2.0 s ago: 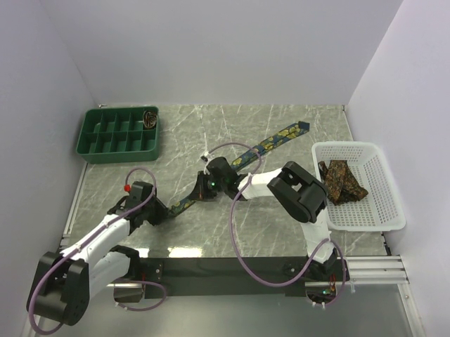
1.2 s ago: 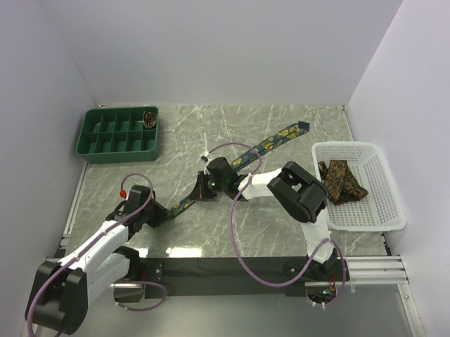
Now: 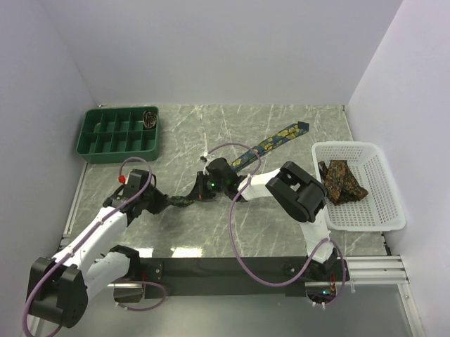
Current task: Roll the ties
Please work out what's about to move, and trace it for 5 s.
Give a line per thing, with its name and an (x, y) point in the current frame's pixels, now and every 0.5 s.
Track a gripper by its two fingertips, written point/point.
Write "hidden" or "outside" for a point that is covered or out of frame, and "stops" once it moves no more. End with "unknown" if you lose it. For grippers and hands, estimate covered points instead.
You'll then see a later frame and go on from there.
blue and yellow floral tie: (252, 154) (252, 154) (252, 154) (252, 154) (253, 154) (254, 153) (256, 152) (258, 150) stops
robot's left gripper: (171, 202)/(171, 201) (170, 212)/(171, 211) (171, 212)/(171, 211) (171, 211)/(171, 210) (177, 201)/(178, 200) (185, 199)/(186, 197) (187, 195)/(188, 193) (191, 190)/(193, 188) (193, 191)/(200, 185) (196, 188)/(202, 182) (197, 188)/(203, 182)
robot's right gripper: (189, 197)/(189, 197) (190, 197)/(190, 197) (189, 201)/(189, 201) (188, 203)/(188, 203) (188, 203)/(188, 203) (189, 202)/(189, 202) (197, 200)/(197, 200) (200, 194)/(202, 194) (203, 192)/(206, 191) (204, 186)/(208, 186) (201, 188)/(205, 188)

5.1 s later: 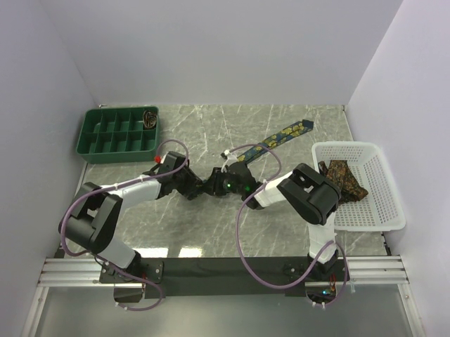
blue and yellow floral tie: (260, 149) (260, 149) (261, 148) (261, 148) (261, 148) (262, 147) (259, 149) (254, 152) stops
robot's left gripper: (197, 189)/(203, 182) (197, 189)/(203, 182) (185, 192)/(197, 179) (184, 196)/(194, 185) (189, 191)/(196, 184) (192, 189)/(193, 188) (191, 189)/(192, 188) (181, 196)/(183, 195) (177, 201)/(179, 199) (178, 199)/(179, 197) (185, 194)/(186, 193)
robot's right gripper: (201, 188)/(204, 187) (203, 188)/(203, 188) (204, 185)/(204, 185) (204, 185)/(204, 185) (205, 185)/(205, 185) (205, 184)/(205, 184) (205, 186)/(206, 186) (203, 190)/(206, 189) (188, 193)/(188, 192) (187, 197)/(187, 197) (185, 197)/(185, 197)

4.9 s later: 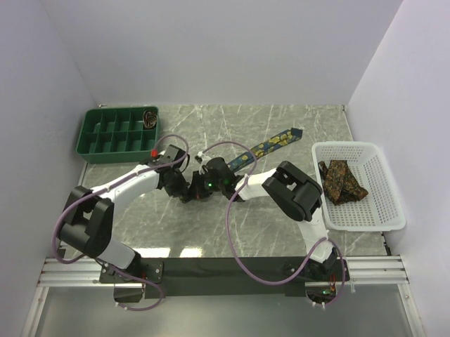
robot's left gripper: (183, 194)/(185, 193) (188, 194)/(189, 193) (192, 190)/(194, 189) (194, 188)/(202, 183) (195, 188)/(206, 181) (195, 187)/(208, 179) (197, 187)/(210, 178) (197, 187)/(210, 178) (198, 186)/(210, 177) (197, 186)/(210, 175) (187, 198)/(199, 186)
robot's right gripper: (185, 197)/(185, 197) (192, 195)/(194, 195) (200, 187)/(202, 187) (201, 192)/(205, 192) (200, 187)/(206, 186) (200, 184)/(205, 184) (199, 185)/(204, 185) (201, 183)/(204, 184) (201, 183)/(203, 183) (205, 184)/(205, 184) (208, 183)/(208, 183)

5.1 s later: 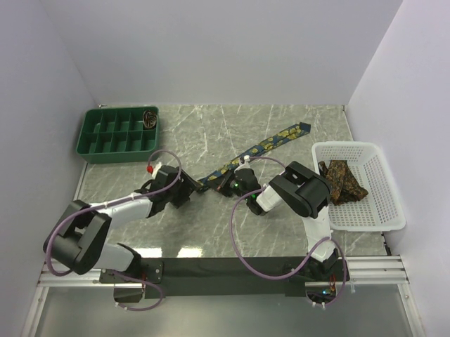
blue and yellow floral tie: (259, 149) (260, 149) (260, 148) (259, 149) (256, 151) (248, 156) (246, 157) (245, 158) (246, 158) (248, 156) (249, 155)
robot's left gripper: (189, 197)/(200, 185) (195, 189)/(202, 182) (198, 187)/(202, 184) (199, 187)/(202, 185) (189, 193)/(192, 191) (180, 200)/(183, 198) (178, 200)/(181, 198) (179, 197)/(182, 195) (182, 196)/(185, 194) (187, 192)/(190, 190) (187, 192)/(190, 190)
robot's right gripper: (208, 183)/(208, 183) (208, 183)/(208, 183) (209, 182)/(209, 182) (209, 182)/(209, 182) (209, 184)/(214, 185) (199, 188)/(201, 188) (189, 198)/(189, 198) (184, 198)/(184, 198) (184, 197)/(186, 197) (191, 197)/(192, 197) (198, 193)/(198, 193)

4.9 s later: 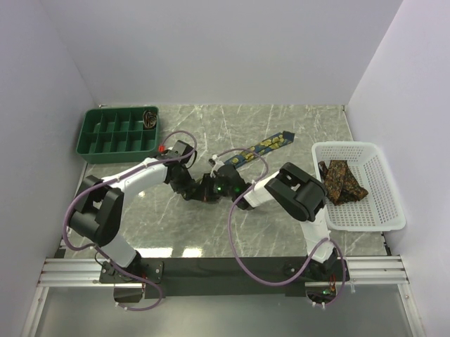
blue and yellow floral tie: (249, 155) (249, 155) (246, 157) (243, 158) (246, 156) (250, 152) (252, 150) (253, 149) stops
robot's left gripper: (187, 191)/(190, 190) (185, 194)/(188, 192) (183, 196)/(186, 195) (180, 200)/(183, 198) (187, 196)/(190, 194) (194, 188)/(199, 185) (194, 186)/(209, 178) (196, 185)/(210, 177) (196, 184)/(211, 175) (194, 183)/(211, 170) (186, 192)/(199, 178)
robot's right gripper: (192, 196)/(192, 196) (193, 184)/(193, 184) (186, 196)/(186, 196) (180, 200)/(181, 200) (192, 196)/(195, 196) (198, 197)/(204, 197) (201, 190)/(209, 189) (197, 181)/(205, 180) (200, 182)/(202, 181) (203, 179)/(203, 179) (205, 174)/(205, 174)

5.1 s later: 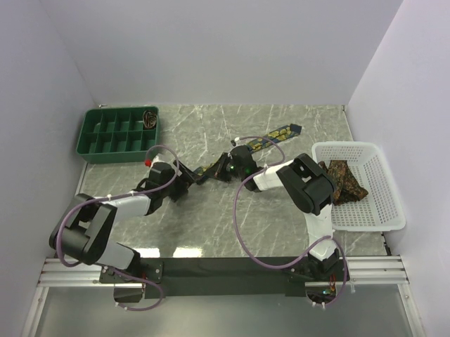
robot's left gripper: (187, 190)/(199, 177) (192, 183)/(201, 173) (194, 181)/(202, 172) (194, 179)/(202, 170) (197, 177)/(205, 169) (201, 175)/(201, 174) (198, 185)/(203, 181) (185, 188)/(205, 182) (186, 179)/(206, 188) (193, 178)/(208, 189) (197, 183)/(205, 188)
robot's right gripper: (205, 174)/(205, 174) (206, 175)/(206, 175) (207, 175)/(207, 175) (209, 175)/(209, 175) (210, 174)/(210, 174) (211, 174)/(211, 174) (211, 180)/(211, 181) stops

